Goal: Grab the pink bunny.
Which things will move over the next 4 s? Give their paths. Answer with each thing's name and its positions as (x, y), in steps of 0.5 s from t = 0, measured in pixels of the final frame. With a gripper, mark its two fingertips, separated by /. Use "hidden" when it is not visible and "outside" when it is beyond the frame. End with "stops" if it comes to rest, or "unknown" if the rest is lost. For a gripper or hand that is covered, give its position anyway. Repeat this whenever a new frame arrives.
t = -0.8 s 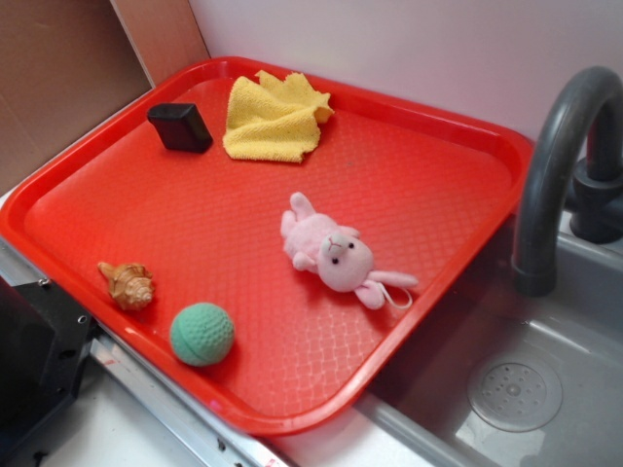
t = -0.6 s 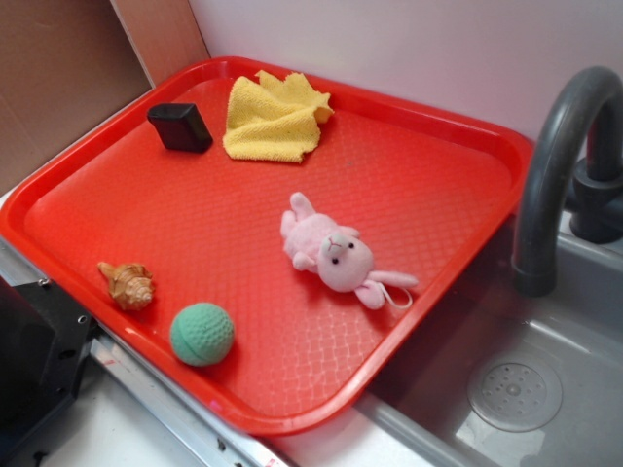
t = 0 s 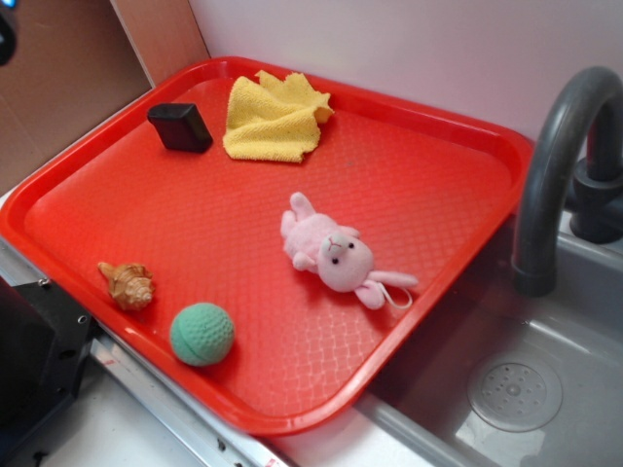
pink plush bunny: (336, 255) (336, 255) (336, 255) (336, 255) (329, 258) (320, 262) (300, 243) (265, 187) (230, 132)
robot's right gripper: (16, 3)/(17, 35) (184, 22)/(147, 75) (276, 69)/(221, 130) (343, 118)/(286, 183) (367, 178)/(320, 241) (369, 232)/(320, 292) (352, 251)/(311, 302) (341, 242)/(314, 281) (255, 120)/(259, 152)

